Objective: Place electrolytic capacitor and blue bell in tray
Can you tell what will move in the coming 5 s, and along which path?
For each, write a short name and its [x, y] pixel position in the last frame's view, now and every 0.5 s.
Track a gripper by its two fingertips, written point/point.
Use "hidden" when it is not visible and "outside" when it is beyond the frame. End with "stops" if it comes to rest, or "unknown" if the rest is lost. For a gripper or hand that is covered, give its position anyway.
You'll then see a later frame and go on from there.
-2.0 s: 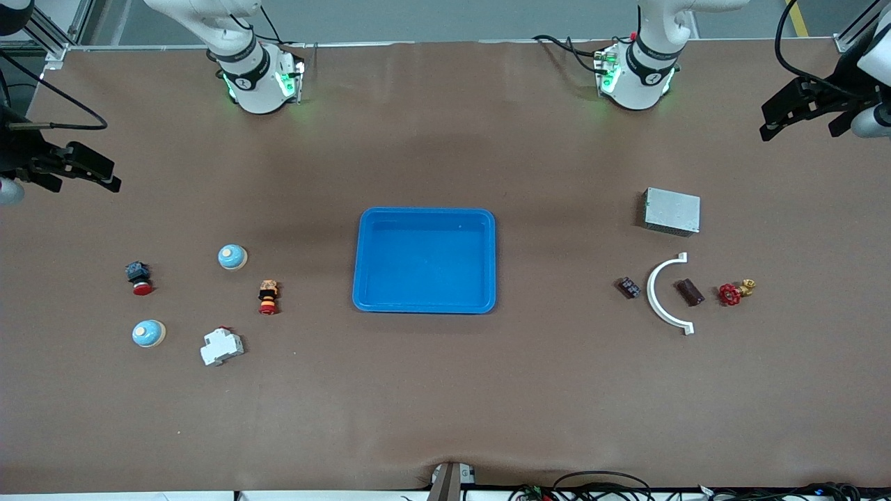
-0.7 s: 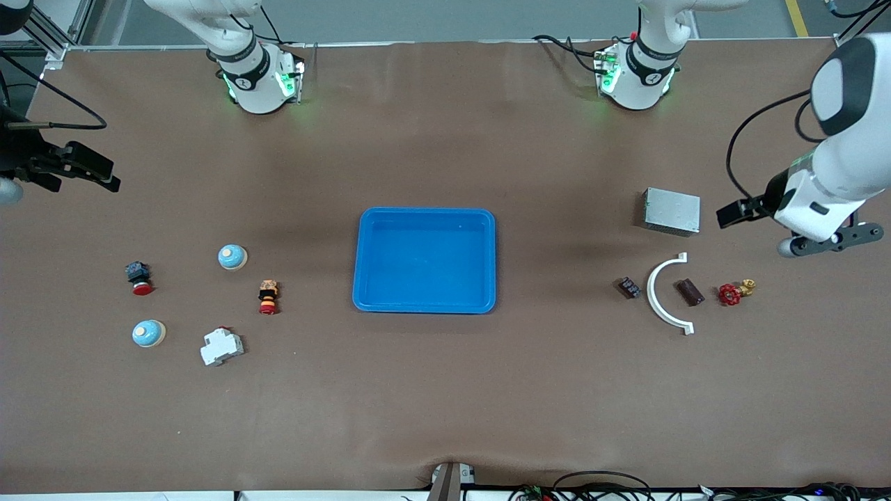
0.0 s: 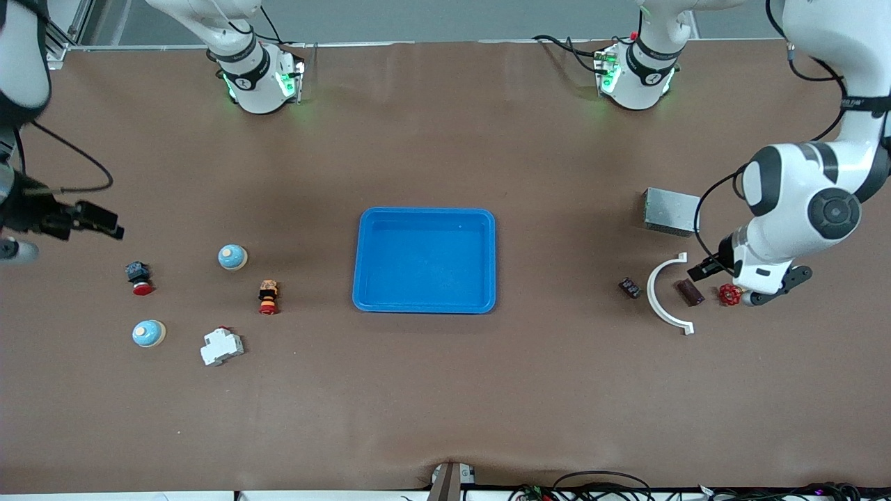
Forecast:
blue bell: [148, 333] [148, 333] [148, 333] [148, 333] [148, 333] [147, 333] [145, 334] [144, 325] [185, 286] [279, 257] [354, 241]
dark brown electrolytic capacitor: [689, 291] [695, 292] [700, 293] [702, 288] [643, 266] [564, 248] hidden hidden [469, 241] stops
robot's left gripper: [694, 275]/[721, 259] [681, 294]/[700, 279] [683, 297]/[691, 290] [699, 291]/[709, 284] [634, 270]/[645, 264] [529, 242]/[539, 234] [470, 239]/[477, 230] [460, 241]/[466, 232] [459, 264]/[473, 239] [539, 288]/[559, 253] [631, 288]/[657, 258]
robot's right gripper: [72, 237]/[121, 236] [88, 309]/[132, 306] [110, 329]/[148, 325] [124, 334]/[160, 331] [123, 339]/[158, 335] [127, 340]/[156, 336] [127, 339]/[161, 336] [136, 334]/[160, 332] [157, 289]/[185, 290] [265, 260]/[291, 267] [342, 238]/[366, 247]

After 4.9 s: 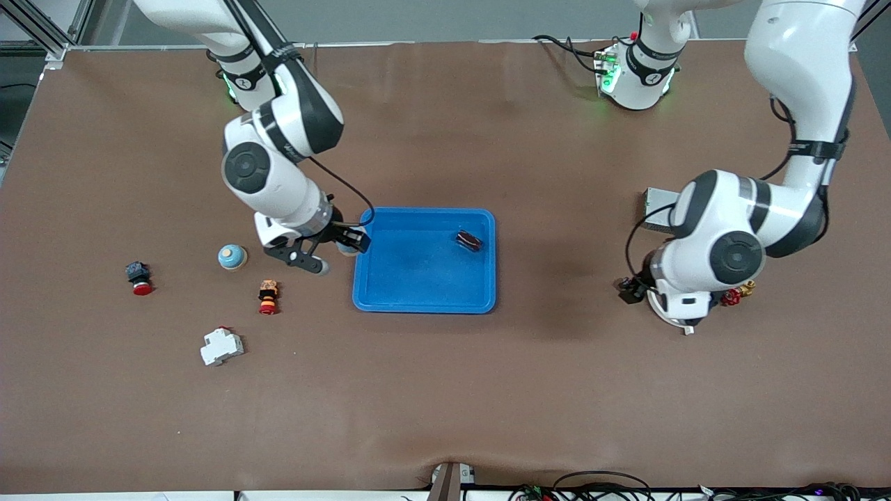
blue bell: [351, 241] [376, 241] [388, 245] [398, 245] stops
black electrolytic capacitor: [628, 287] [628, 287] [626, 290] [626, 294] [604, 288] [526, 276] hidden hidden hidden hidden [468, 273]
robot's left gripper: [624, 289]/[650, 258] [631, 292]/[655, 265] [618, 295]/[635, 273] [620, 293]/[627, 283] [607, 290]/[615, 279] [524, 279]/[532, 267] [462, 267]/[471, 257] [460, 272]/[468, 263] [454, 284]/[469, 266] [504, 314]/[536, 288] [602, 318]/[642, 294]
robot's right gripper: [338, 239]/[362, 248] [364, 238]/[386, 248] [379, 244]/[400, 253] [388, 242]/[408, 251] [390, 243]/[411, 253] [384, 243]/[414, 257] [349, 244]/[384, 259] [255, 267]/[295, 274] [192, 272]/[230, 274] [197, 261]/[234, 263] [201, 255]/[237, 258]

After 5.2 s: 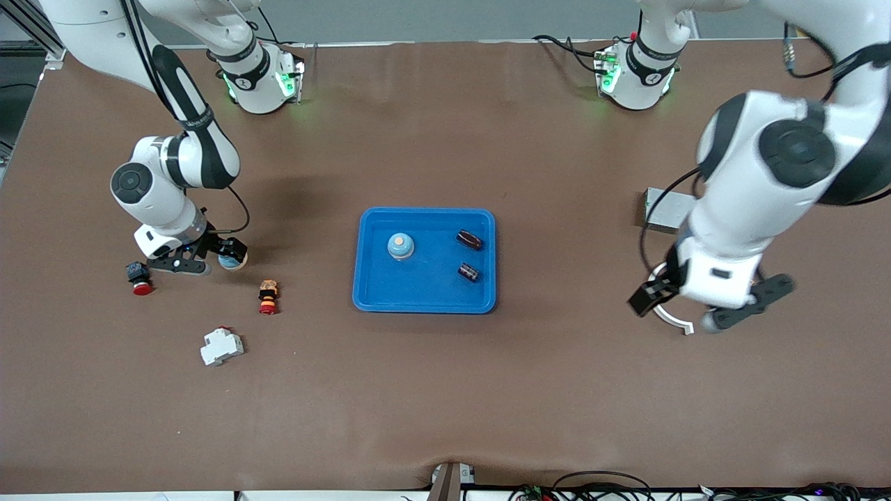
blue bell: [232, 256] [232, 256] [232, 256] [281, 253] [329, 250] [376, 250] [395, 263] [397, 275] [394, 284] stops
robot's left gripper: [639, 313]/[681, 289] [741, 265]/[795, 250] [758, 211]/[819, 202] [777, 160]/[841, 156] [771, 158]/[835, 154] [766, 154]/[830, 150] stops
robot's right gripper: [205, 255]/[239, 259] [214, 259]/[248, 262] [218, 259]/[248, 262] [230, 259]/[254, 261] [291, 249]/[316, 255] [366, 246]/[389, 256] [381, 259]/[403, 271] [385, 271]/[406, 282] [380, 278]/[402, 290] stops

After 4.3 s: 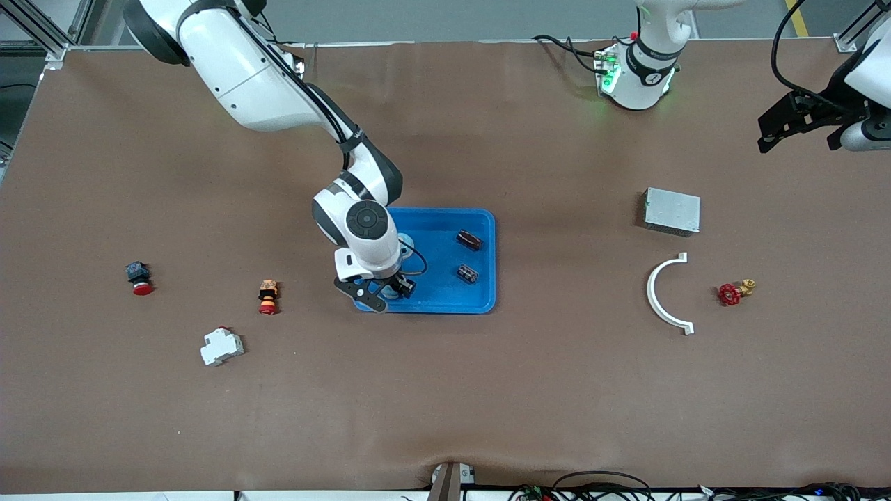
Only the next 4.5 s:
robot's right gripper: [380, 282]/[401, 294] [382, 283]/[403, 295] [379, 282]/[409, 298] [378, 283]/[408, 300] [373, 283]/[404, 301] [343, 284]/[380, 299] [185, 279]/[234, 284] [99, 253]/[151, 253] [117, 230]/[168, 231] [97, 208]/[151, 211]

